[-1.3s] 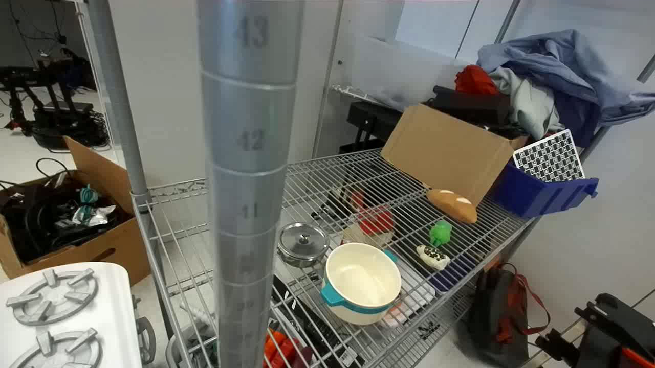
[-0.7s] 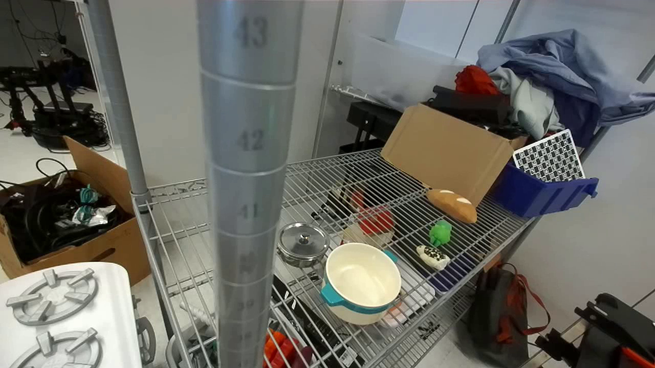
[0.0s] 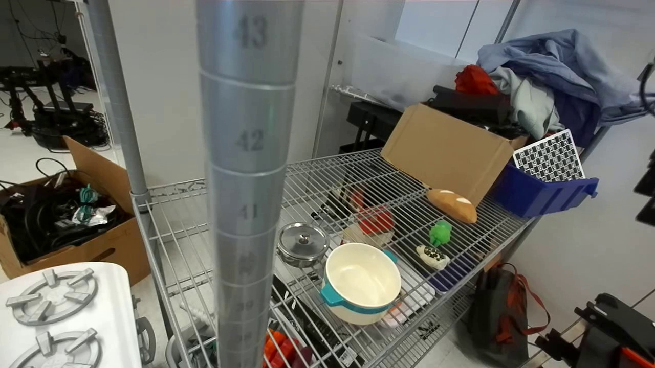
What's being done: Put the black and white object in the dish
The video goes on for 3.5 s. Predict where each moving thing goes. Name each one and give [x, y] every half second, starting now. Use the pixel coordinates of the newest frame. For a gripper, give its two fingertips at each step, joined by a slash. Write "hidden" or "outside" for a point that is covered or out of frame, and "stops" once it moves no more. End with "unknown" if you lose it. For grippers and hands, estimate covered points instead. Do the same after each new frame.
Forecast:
black and white plush toy: [433, 257] [433, 257] [433, 257] [433, 257] [433, 257] [430, 254] [411, 234] [364, 250]
gripper: [641, 195]/[645, 223] [530, 233]/[517, 258] [470, 225]/[450, 242] [441, 241]/[420, 259] [432, 249]/[419, 261] [431, 255]/[429, 257] [406, 228]/[405, 229] [356, 242]/[355, 243]

